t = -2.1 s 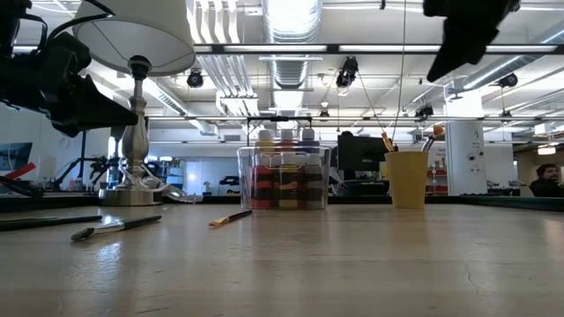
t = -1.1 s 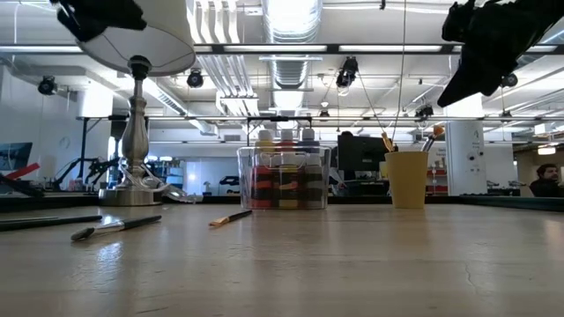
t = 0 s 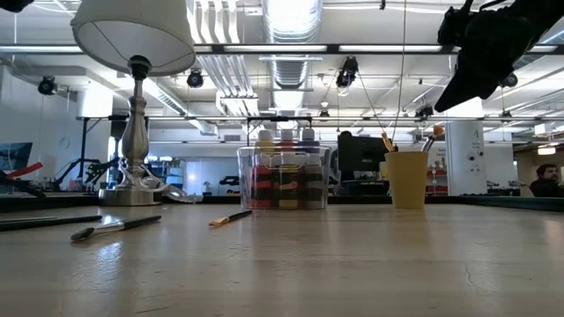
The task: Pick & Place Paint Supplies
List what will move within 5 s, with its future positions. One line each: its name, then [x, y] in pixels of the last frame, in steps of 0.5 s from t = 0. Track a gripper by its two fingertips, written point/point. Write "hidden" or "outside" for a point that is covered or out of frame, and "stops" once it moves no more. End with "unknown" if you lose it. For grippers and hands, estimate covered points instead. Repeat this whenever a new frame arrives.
black paintbrush with orange bristles: [23, 221] [23, 221] [23, 221] [23, 221] [25, 221] [37, 201] [74, 100] [214, 34] [269, 24] [303, 30] [317, 22]
slim black paintbrush with silver ferrule: [40, 224] [40, 224] [40, 224] [40, 224] [40, 225] [41, 230] [47, 231] [50, 230] stops
robot's left gripper: outside outside outside outside outside outside [6, 96]/[7, 96] [199, 34]/[199, 34] [281, 34]/[281, 33] [296, 45]/[296, 44] [297, 29]/[297, 27]
robot's right gripper: [436, 109]/[436, 110] [437, 119]/[436, 120] [436, 118]/[436, 120] [435, 118]/[435, 119] [435, 117]/[435, 119] [438, 125]/[438, 126] [420, 94]/[418, 96] [396, 57]/[393, 56] [387, 44]/[387, 34] [354, 36]/[350, 11] [331, 24]/outside

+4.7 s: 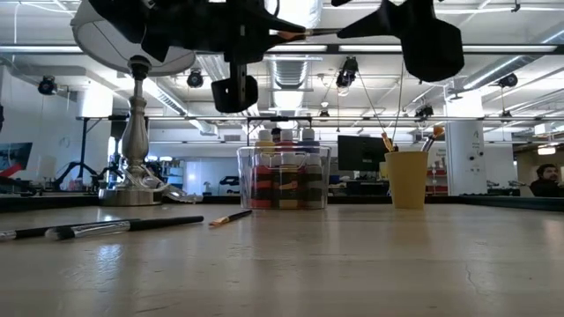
black paintbrush with orange bristles: [317, 32] [316, 16] [316, 6] [324, 16] [328, 20] [346, 33] [365, 47] [383, 60] [392, 75] [396, 95] [396, 120]
robot's left gripper: [298, 36]/[298, 35] [298, 5]/[298, 4] [298, 5]/[298, 3] [297, 5]/[297, 4] [299, 19]/outside [280, 30]/[275, 4] [269, 63]/[272, 49] [251, 60]/[252, 47] stops
robot's right gripper: [342, 35]/[337, 7] [324, 26]/[320, 5] [315, 26]/[311, 4] [309, 15]/[308, 13] [308, 16]/[308, 13] [335, 30]/[335, 28] [369, 45]/[369, 45] [375, 49]/[375, 49] [386, 67]/[387, 67] [391, 77]/[392, 77] [386, 103]/[387, 103]

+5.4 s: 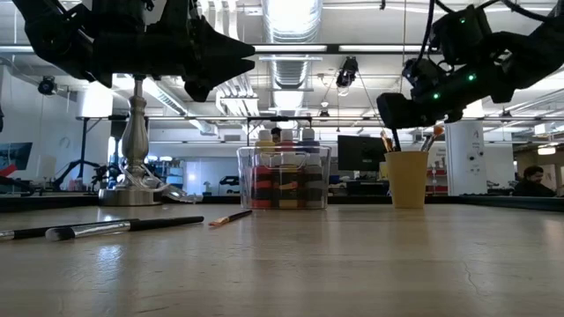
black paintbrush with orange bristles: [396, 141] [391, 153] [393, 162] stops
robot's left gripper: [252, 61]/[252, 48] [252, 61]/[252, 49] [252, 64]/[252, 51] [250, 73]/[250, 60] [197, 122]/[202, 116] [166, 103]/[166, 90] [111, 138]/[116, 121] [14, 184]/[20, 179] [1, 206]/[11, 205] [8, 210]/[20, 208] outside
robot's right gripper: [386, 125]/[387, 125] [384, 136]/[385, 136] [378, 129]/[388, 127] [364, 63]/[373, 61] [363, 46]/[368, 43] [363, 34]/[369, 34] stops

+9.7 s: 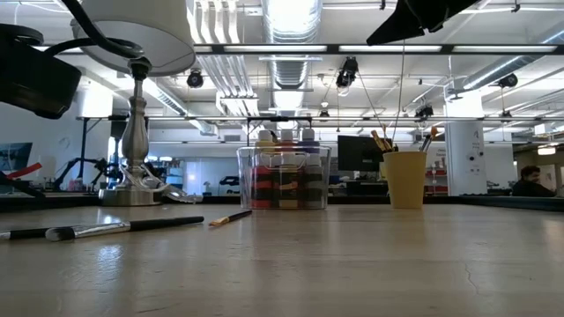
slim black paintbrush with silver ferrule: [48, 231] [48, 231] [66, 209] [83, 188] [109, 158] [234, 92] [280, 45] [297, 28] [303, 23] [308, 18] [341, 29]
robot's left gripper: outside outside outside outside [48, 162]/[48, 162] [200, 101]/[200, 101] [264, 58]/[264, 58] [276, 13]/[276, 13] [272, 18]/[272, 18] [272, 25]/[273, 13] [261, 59]/[257, 14]
robot's right gripper: [368, 44]/[372, 43] [368, 44]/[372, 43] [369, 44]/[372, 43] [368, 47]/[370, 46] [371, 57]/[366, 52] [369, 47]/[366, 24] [331, 37]/[323, 2] [312, 30]/outside [299, 31]/[294, 15] [295, 26]/[295, 25] [315, 24]/[315, 23]

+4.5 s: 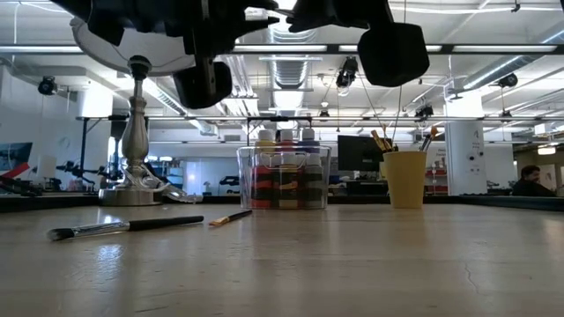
slim black paintbrush with silver ferrule: [308, 18] [341, 29] [374, 41] [393, 56] [392, 78] [390, 103] [390, 129] [392, 144] [393, 156] [394, 165] [394, 165]
robot's left gripper: [272, 25]/[273, 13] [261, 59]/[257, 14] [263, 84]/[270, 68] [271, 55]/[281, 42] [271, 58]/[280, 46] [271, 58]/[280, 46] [271, 59]/[280, 47] [271, 60]/[280, 47] [270, 63]/[279, 51] [245, 103]/[251, 94] [159, 107]/[158, 85]
robot's right gripper: [295, 26]/[295, 25] [315, 24]/[315, 23] [362, 54]/[362, 53] [386, 46]/[387, 46] [379, 74]/[380, 74] [379, 99]/[379, 99] [376, 120]/[376, 120] [378, 132]/[378, 132] [377, 134]/[383, 133] [360, 80]/[368, 77] [376, 73]/[382, 70]

